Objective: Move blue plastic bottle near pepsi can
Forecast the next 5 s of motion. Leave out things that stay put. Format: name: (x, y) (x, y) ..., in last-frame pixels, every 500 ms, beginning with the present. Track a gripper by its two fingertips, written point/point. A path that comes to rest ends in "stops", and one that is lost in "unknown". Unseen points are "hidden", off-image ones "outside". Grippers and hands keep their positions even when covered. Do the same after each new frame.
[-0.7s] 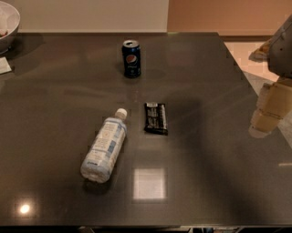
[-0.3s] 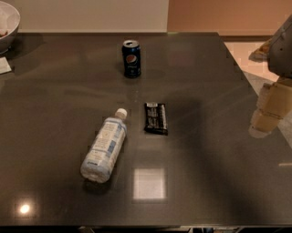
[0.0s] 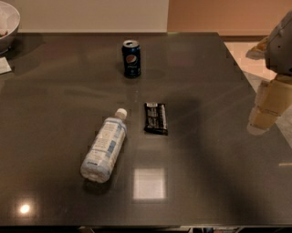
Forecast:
robot gripper: (247, 55)/(255, 133) (218, 49)/(232, 121) (187, 46)/(209, 112) (156, 44)/(188, 107) (125, 47)/(171, 108) (107, 55)/(160, 111) (100, 58)/(156, 112) (87, 69)/(148, 115) (73, 90)/(138, 123) (63, 112)/(133, 133) (63, 127)/(135, 141)

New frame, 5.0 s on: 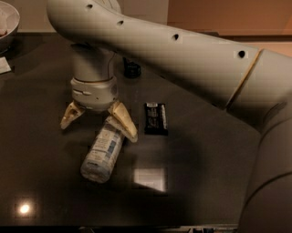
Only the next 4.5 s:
plastic bottle with blue and white label: (105, 147) (103, 146) (101, 142) (110, 124) (124, 109) (139, 95) (148, 87) (152, 83) (155, 79) (156, 76)
robot gripper: (63, 127)/(135, 141) (80, 137)/(124, 144) (89, 136)/(118, 142) (99, 118)/(126, 125) (115, 102)/(138, 110) (132, 88)/(152, 97) (142, 79)/(159, 89) (147, 75)/(163, 85) (149, 72)/(166, 82) (151, 70)/(167, 79)

